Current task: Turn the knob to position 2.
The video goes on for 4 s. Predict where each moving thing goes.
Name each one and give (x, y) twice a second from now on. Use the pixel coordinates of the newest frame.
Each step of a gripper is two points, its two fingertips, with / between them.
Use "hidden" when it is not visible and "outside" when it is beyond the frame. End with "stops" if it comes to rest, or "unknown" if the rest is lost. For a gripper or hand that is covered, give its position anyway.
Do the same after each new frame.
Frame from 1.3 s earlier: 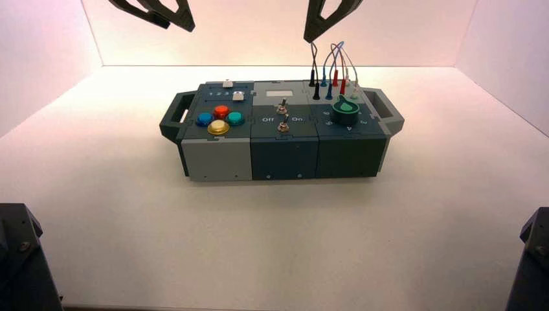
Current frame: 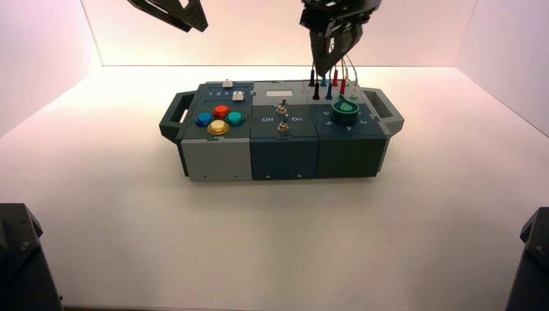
left gripper: (188, 31)/(203, 31) (191, 23)/(205, 23) (192, 21)/(207, 21) (192, 23)/(207, 24) (193, 26)/(207, 27) (193, 29)/(208, 30) (194, 32)/(209, 34) (195, 36)/(210, 38) (196, 38)/(211, 40)
right gripper: (319, 76)/(323, 76) (323, 89)/(327, 89) (325, 100)/(328, 100) (331, 102)/(334, 102) (338, 101)/(341, 101) (346, 93)/(349, 93) (355, 75)/(358, 75) (364, 57)/(367, 57) (369, 46)/(372, 46)

